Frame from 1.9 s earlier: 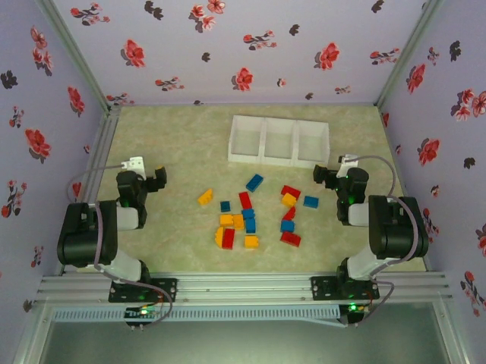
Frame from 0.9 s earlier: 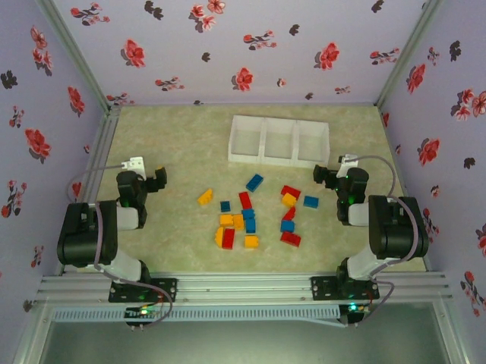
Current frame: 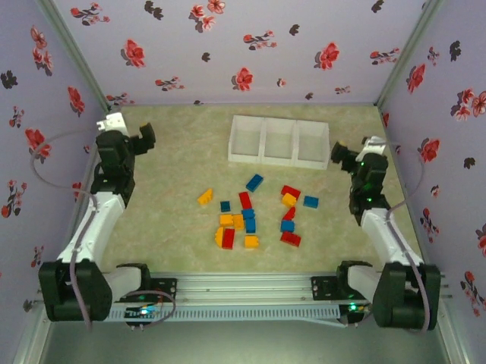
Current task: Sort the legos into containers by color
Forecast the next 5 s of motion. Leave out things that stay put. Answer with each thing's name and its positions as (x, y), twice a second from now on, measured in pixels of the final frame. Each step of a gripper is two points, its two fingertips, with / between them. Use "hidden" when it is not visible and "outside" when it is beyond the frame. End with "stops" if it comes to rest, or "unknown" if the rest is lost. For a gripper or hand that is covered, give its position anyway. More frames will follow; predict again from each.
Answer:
yellow sloped brick: (205, 197) (205, 197) (205, 197) (205, 197) (205, 197) (209, 188) (225, 146) hidden (253, 141) stops
robot's left gripper: (114, 132)/(144, 125) (152, 138)/(182, 132) (170, 172)/(197, 171) (193, 192)/(213, 197) (200, 195)/(211, 198) (207, 189)/(212, 191) (225, 145)/(230, 146) (241, 129)/(248, 130) (232, 129)/(245, 132) (211, 176)/(225, 180) (214, 182)/(228, 187)
robot's right gripper: (342, 143)/(370, 151) (332, 137)/(361, 144) (321, 147)/(348, 152) (318, 148)/(344, 153) (318, 150)/(343, 154) (318, 150)/(342, 154) (320, 153)/(344, 157) (315, 155)/(338, 158) (298, 168)/(320, 170) (303, 193)/(322, 195) (306, 197)/(326, 201)

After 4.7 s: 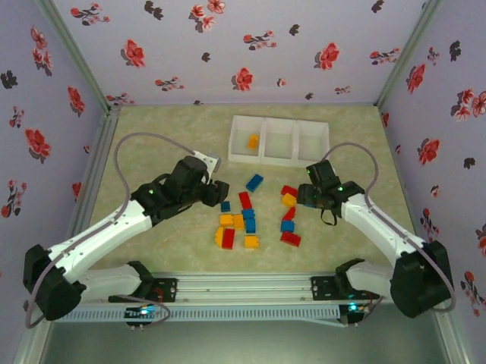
blue brick: (311, 202) (311, 202) (311, 202) hidden hidden hidden (308, 148) (307, 145) stops
robot's left gripper: (211, 181)/(225, 186) (217, 184)/(231, 189) (222, 185)/(236, 191) (222, 185)/(236, 192) (222, 187)/(235, 193) (224, 187)/(237, 195) (223, 187)/(238, 195) (220, 188)/(236, 195) (215, 207)/(230, 211) (211, 228)/(224, 229) (212, 232)/(223, 233)
robot's right gripper: (305, 195)/(325, 198) (305, 198)/(323, 202) (304, 197)/(320, 201) (304, 198)/(317, 201) (308, 192)/(320, 196) (312, 152)/(325, 156) (306, 133)/(323, 138) (296, 148)/(314, 150) (292, 184)/(311, 185) stops

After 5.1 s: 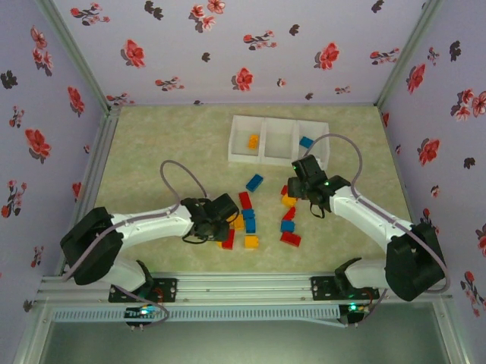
yellow rounded brick: (219, 237) (219, 237) hidden hidden hidden (246, 138) (244, 134) stops
yellow square brick: (289, 200) (289, 200) (289, 200) (289, 200) (289, 200) (289, 200) (289, 200) (289, 200) (289, 200) (284, 199) (276, 196)
robot's left gripper: (212, 232)/(223, 233) (215, 234)/(222, 235) (208, 214)/(215, 215) (213, 168)/(219, 169) (227, 132)/(232, 133) (231, 122)/(245, 124) (215, 133)/(231, 135) (211, 160)/(227, 163) (204, 173)/(221, 176) stops
robot's right gripper: (295, 186)/(313, 187) (296, 185)/(314, 186) (298, 185)/(317, 186) (298, 188)/(316, 189) (298, 189)/(316, 190) (298, 191)/(316, 191) (296, 194)/(314, 194) (291, 193)/(309, 193) (296, 194)/(313, 195) (298, 197)/(314, 198) (282, 190)/(299, 189)

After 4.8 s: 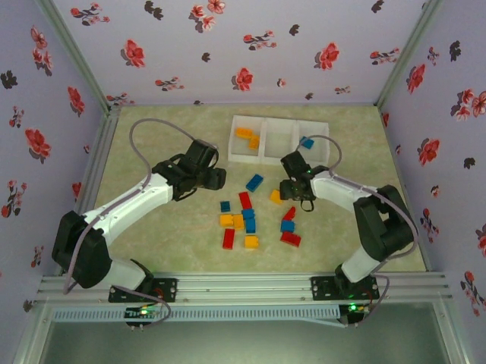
long red brick: hidden hidden hidden (291, 192) (292, 190) (292, 191) (292, 191) (292, 190) hidden hidden (276, 149)
robot's left gripper: (204, 173)/(220, 176) (203, 173)/(220, 176) (203, 173)/(219, 176) (202, 173)/(219, 176) (201, 173)/(218, 175) (201, 173)/(218, 175) (201, 172)/(218, 175) (199, 175)/(216, 177) (200, 175)/(217, 179) (205, 182)/(222, 187) (202, 187)/(219, 191)
robot's right gripper: (287, 193)/(303, 193) (281, 188)/(299, 187) (285, 193)/(305, 191) (285, 191)/(303, 188) (285, 188)/(299, 186) (284, 189)/(296, 188) (285, 192)/(297, 191) (288, 184)/(295, 183) (280, 133)/(287, 132) (271, 133)/(282, 133) (271, 143)/(287, 141)

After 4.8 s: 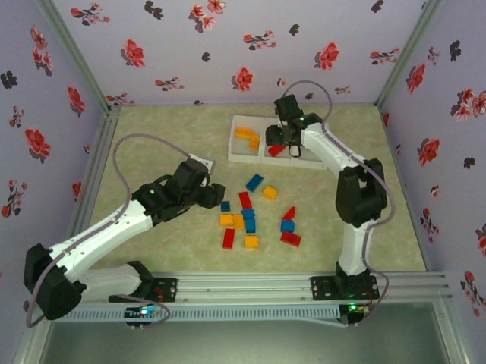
robot's left gripper: (203, 185)/(220, 189) (201, 191)/(218, 194) (201, 198)/(220, 197) (209, 203)/(227, 203) (215, 211)/(233, 212) (216, 220)/(232, 221) (213, 220)/(229, 220) (213, 220)/(231, 222) (215, 220)/(231, 222) (211, 216)/(230, 218) (212, 213)/(228, 215)
robot's right gripper: (271, 139)/(286, 138) (269, 156)/(285, 154) (275, 171)/(291, 170) (278, 181)/(294, 179) (279, 181)/(295, 179) (279, 179)/(295, 178) (280, 181)/(296, 179) stops

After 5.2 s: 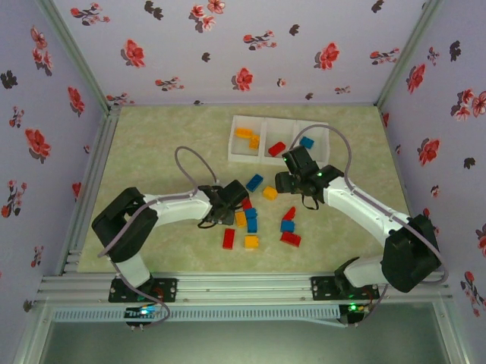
robot's left gripper: (214, 213)/(227, 215) (215, 206)/(228, 208) (224, 162)/(238, 163) (234, 132)/(246, 133) (229, 137)/(247, 139) (214, 161)/(234, 164) (202, 175)/(222, 177) (201, 176)/(222, 178) (200, 177)/(221, 179) (199, 178)/(219, 180) (197, 180)/(218, 182)
robot's right gripper: (282, 182)/(298, 181) (282, 182)/(298, 181) (287, 185)/(304, 184) (291, 190)/(307, 189) (291, 191)/(308, 190) (283, 194)/(299, 192) (271, 196)/(288, 191) (266, 198)/(282, 193) (266, 192)/(279, 188) (267, 191)/(276, 188) (263, 177)/(270, 174)

